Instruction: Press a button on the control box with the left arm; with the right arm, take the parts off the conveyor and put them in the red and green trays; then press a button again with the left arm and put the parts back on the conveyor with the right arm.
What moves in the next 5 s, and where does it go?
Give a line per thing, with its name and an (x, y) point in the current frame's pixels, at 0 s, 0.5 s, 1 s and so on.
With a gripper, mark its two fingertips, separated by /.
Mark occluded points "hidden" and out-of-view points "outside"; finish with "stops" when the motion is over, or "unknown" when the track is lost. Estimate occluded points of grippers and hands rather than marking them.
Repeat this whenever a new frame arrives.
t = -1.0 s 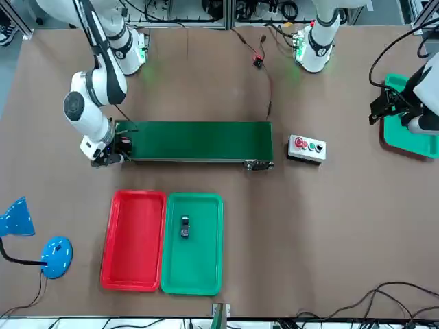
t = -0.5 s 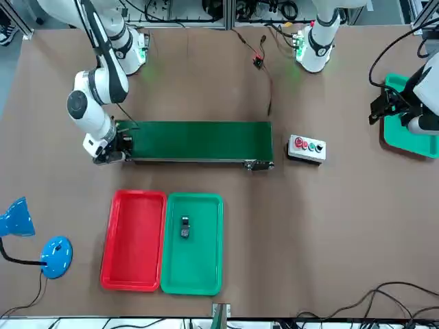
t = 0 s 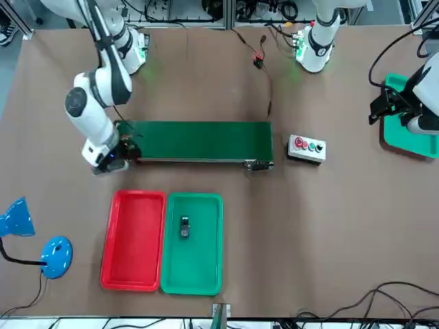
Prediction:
green-capped push button part: (185, 227) (185, 227) (185, 227) (185, 227) (185, 227) (185, 227) (187, 226) (187, 224) (181, 206) (181, 167) (201, 139)
left gripper: (125, 154)/(139, 154) (153, 189)/(169, 190) (171, 210)/(186, 213) (180, 219)/(195, 221) (180, 222)/(194, 226) (180, 225)/(193, 229) (182, 225)/(191, 227) (182, 222)/(191, 224) (177, 204)/(187, 206) (177, 165)/(188, 167) (196, 138)/(206, 140)

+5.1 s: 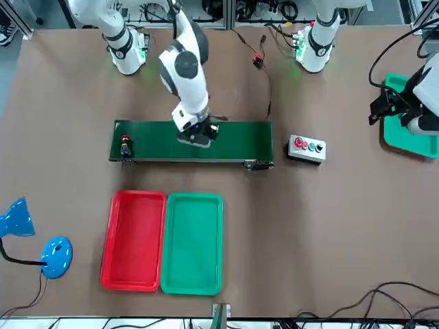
green-capped push button part: (205, 135) (215, 140) (215, 144) (215, 148) stops
left gripper: (201, 133)/(211, 136) (211, 138)/(220, 141) (211, 142)/(222, 145) (211, 146)/(224, 149) (177, 165)/(194, 169) (86, 161)/(114, 166) (31, 138)/(63, 141) (12, 128)/(44, 129) (11, 126)/(42, 128) (13, 122)/(43, 124) (13, 121)/(43, 123)

